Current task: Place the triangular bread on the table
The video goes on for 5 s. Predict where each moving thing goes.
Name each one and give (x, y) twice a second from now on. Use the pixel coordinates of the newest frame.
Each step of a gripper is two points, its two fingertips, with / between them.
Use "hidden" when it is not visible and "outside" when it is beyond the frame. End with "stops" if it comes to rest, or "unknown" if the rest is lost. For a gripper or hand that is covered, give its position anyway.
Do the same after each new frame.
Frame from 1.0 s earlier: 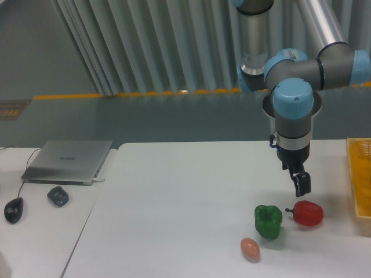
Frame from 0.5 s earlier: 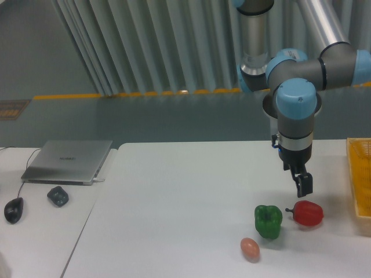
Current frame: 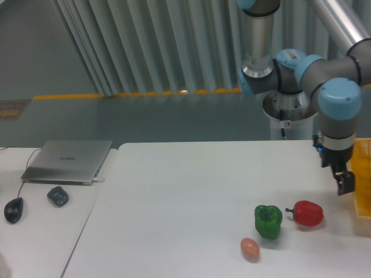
triangular bread: hidden hidden hidden hidden hidden hidden hidden hidden hidden (365, 178) (338, 178)
gripper: (343, 191)/(327, 166) (363, 189)/(353, 162) outside outside outside outside outside outside outside outside (352, 171)/(351, 170)

